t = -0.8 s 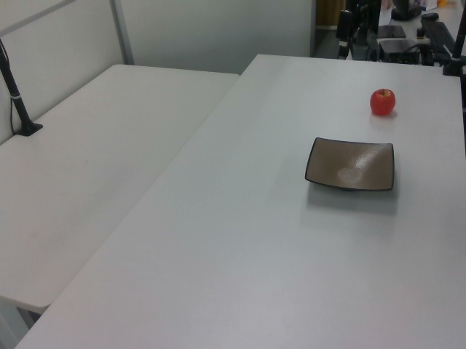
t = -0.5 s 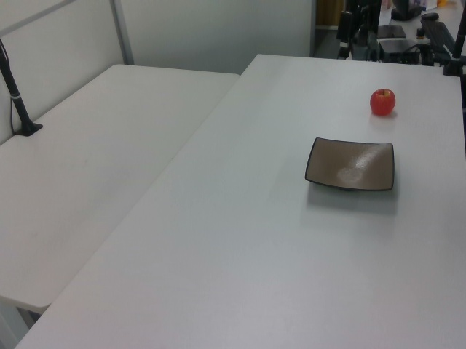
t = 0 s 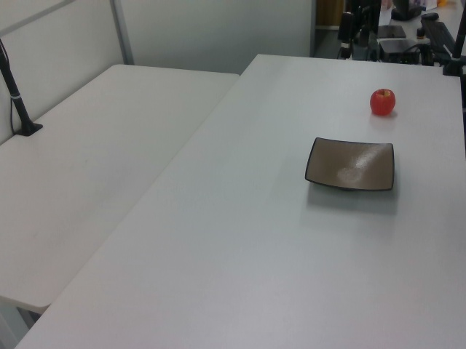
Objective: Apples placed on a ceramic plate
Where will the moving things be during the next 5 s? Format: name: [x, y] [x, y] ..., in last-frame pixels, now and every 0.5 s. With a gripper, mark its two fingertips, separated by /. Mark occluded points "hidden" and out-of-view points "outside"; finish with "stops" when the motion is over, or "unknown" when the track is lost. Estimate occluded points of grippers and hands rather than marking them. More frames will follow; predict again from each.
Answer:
red apple: [382, 102] [382, 102] [382, 102] [382, 102] [382, 102] [382, 102] [379, 99] [367, 91] [353, 106] [348, 131] [348, 150]
gripper: [361, 48]/[345, 58] [366, 48]/[348, 58] [395, 44]/[382, 56] [392, 67]/[383, 82] [392, 78]/[383, 94] [391, 87]/[382, 103] [386, 94]/[381, 105] [374, 80]/[367, 91] [357, 94]/[349, 106] [353, 120]/[346, 132] [352, 142]/[347, 155]

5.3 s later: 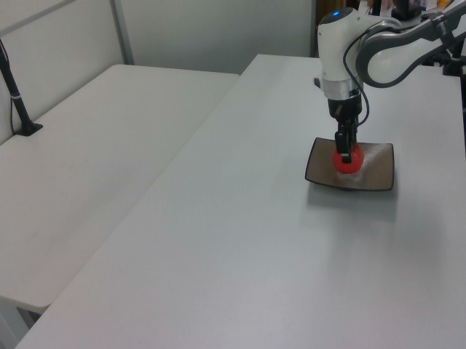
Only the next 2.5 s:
gripper: [352, 148]/[347, 162] [351, 140]/[344, 159] [344, 110]/[336, 128] [352, 66]/[337, 78] [352, 72]/[337, 82] [350, 77]/[338, 88]

